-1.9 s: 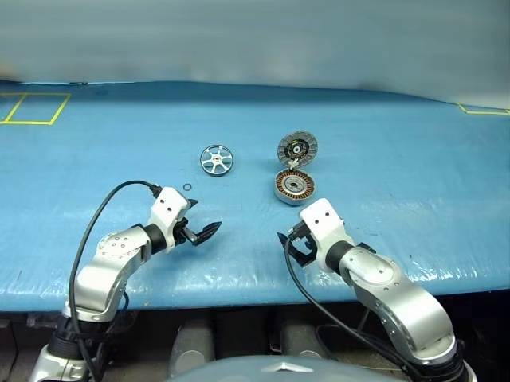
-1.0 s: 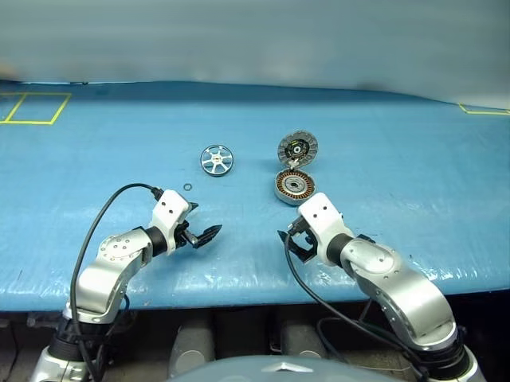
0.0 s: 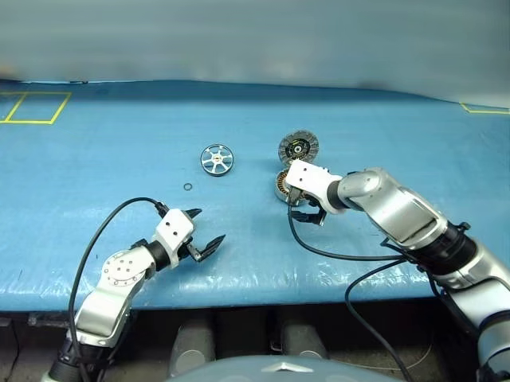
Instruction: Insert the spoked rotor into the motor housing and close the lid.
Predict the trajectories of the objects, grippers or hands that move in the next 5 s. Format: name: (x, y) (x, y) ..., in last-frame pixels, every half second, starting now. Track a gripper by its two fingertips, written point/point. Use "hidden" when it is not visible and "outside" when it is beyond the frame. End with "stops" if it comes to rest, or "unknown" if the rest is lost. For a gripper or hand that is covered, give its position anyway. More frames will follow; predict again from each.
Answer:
motor housing with copper coils: (295, 187) (295, 187) (293, 187) (254, 206) (231, 216) (215, 224) (220, 216) (226, 212) stops
round motor lid: (298, 149) (298, 149) (296, 149) (266, 165) (243, 172) (226, 176) (232, 172) (237, 171) stops
spoked rotor: (217, 160) (217, 160) (214, 161) (204, 163) (197, 165) (195, 166) (202, 163) (208, 162) stops
small black ring: (187, 187) (187, 187) (186, 187) (176, 191) (169, 194) (167, 194) (174, 191) (178, 189) stops
left gripper: (202, 210)/(226, 235) (207, 212)/(230, 236) (207, 211)/(230, 236) (195, 210)/(219, 233) (179, 219)/(205, 242) (180, 219)/(205, 242) (184, 208)/(209, 232) (184, 209)/(210, 231) (161, 187)/(190, 201) (167, 184)/(194, 197) (172, 181)/(198, 193)
right gripper: (288, 213)/(302, 187) (283, 210)/(296, 181) (283, 201)/(293, 177) (243, 217)/(259, 194) (221, 226)/(237, 203) (205, 235)/(222, 210) (205, 228)/(224, 202) (197, 193)/(226, 171) (262, 216)/(290, 200) (264, 218)/(292, 203) (265, 219)/(294, 205)

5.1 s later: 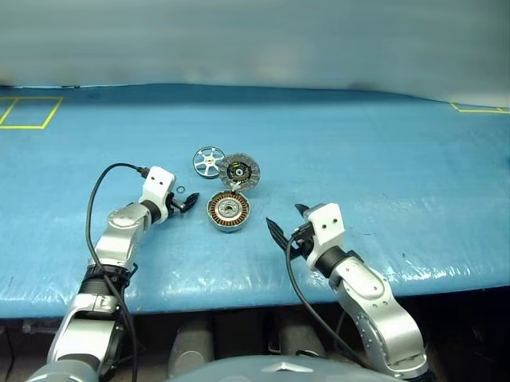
small black ring: (180, 189) hidden (197, 213) (233, 208) (231, 209) (231, 209) (230, 209) (229, 209) (228, 209) hidden hidden
left gripper: (172, 181)/(199, 193) (186, 190)/(193, 193) (194, 207)/(200, 213) (230, 201)/(236, 208) (231, 204)/(235, 211) (223, 208)/(227, 213) (213, 213)/(216, 216) (203, 215)/(206, 217) (201, 221)/(204, 223) stops
right gripper: (266, 217)/(294, 205) (266, 216)/(296, 202) (254, 232)/(280, 213) (247, 240)/(272, 220) (250, 237)/(276, 219) (249, 227)/(269, 212) (248, 214)/(260, 205) (235, 206)/(239, 202) (223, 205)/(227, 202) (220, 206)/(224, 203) (218, 206)/(222, 203)

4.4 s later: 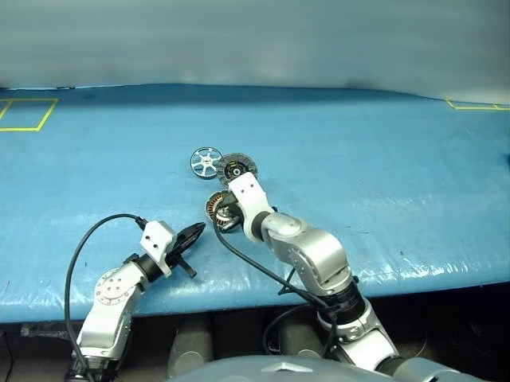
left gripper: (203, 222)/(206, 224) (203, 222)/(205, 224) (203, 222)/(205, 224) (202, 222)/(205, 223) (199, 216)/(201, 218) (198, 214)/(200, 216) (198, 214)/(200, 216) (183, 210)/(185, 212) (184, 179)/(187, 181) (190, 163)/(205, 174) (201, 159)/(220, 173)
right gripper: (221, 206)/(225, 203) (219, 206)/(223, 203) (217, 207)/(221, 203) (215, 207)/(219, 204) (215, 202)/(218, 199) (217, 205)/(221, 201) (220, 205)/(224, 202) (222, 204)/(226, 201) (240, 215)/(244, 211) (254, 218)/(259, 214) (257, 218)/(261, 215)

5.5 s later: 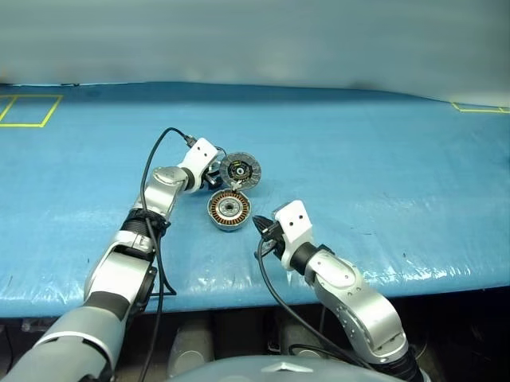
spoked rotor: (210, 162) (210, 162) (211, 162) (212, 162) (211, 161) (211, 160) (211, 160) (211, 161) (212, 161) (214, 162) (205, 173)
left gripper: (206, 163)/(223, 180) (204, 158)/(222, 173) (206, 159)/(223, 171) (207, 160)/(224, 169) (212, 153)/(224, 163) (208, 153)/(221, 163) (207, 156)/(218, 164) (208, 159)/(220, 167) (212, 161)/(221, 167) (217, 163)/(222, 167) (208, 172)/(211, 177)

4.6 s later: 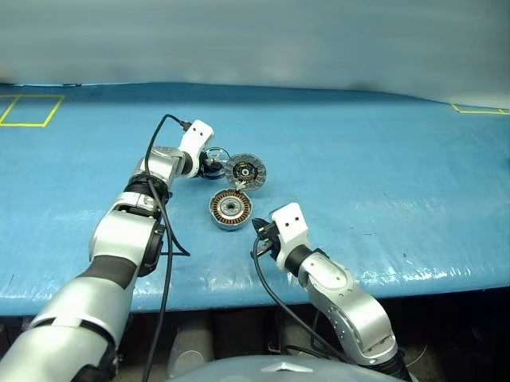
spoked rotor: (214, 162) (203, 175) (192, 188) (191, 200) (207, 199) (223, 199) (229, 200) (226, 200) (233, 206) stops
left gripper: (218, 163)/(222, 167) (205, 175)/(209, 179) (192, 186)/(195, 191) (192, 198)/(194, 203) (207, 197)/(209, 202) (223, 196)/(224, 202) (228, 196)/(230, 202) (225, 196)/(226, 203) (232, 189)/(235, 209) (225, 199)/(227, 213) (220, 215)/(222, 219)
right gripper: (252, 220)/(255, 218) (251, 219)/(254, 217) (250, 218)/(253, 216) (250, 220)/(254, 217) (253, 226)/(256, 224) (256, 232)/(258, 230) (256, 235)/(259, 232) (256, 234)/(258, 232) (257, 232)/(260, 230) (261, 231)/(263, 228) (264, 204)/(267, 202)

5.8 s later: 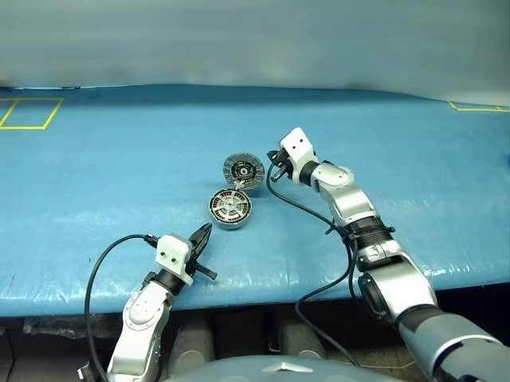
round motor lid: (244, 171) (232, 185) (227, 197) (226, 205) (225, 205) (225, 205) stops
right gripper: (267, 154)/(269, 151) (242, 175)/(245, 172) (234, 186)/(237, 183) (237, 188)/(241, 184) (222, 199)/(238, 190) (209, 208)/(232, 195) (210, 208)/(230, 197) (211, 207)/(229, 198) (211, 209)/(229, 200) stops

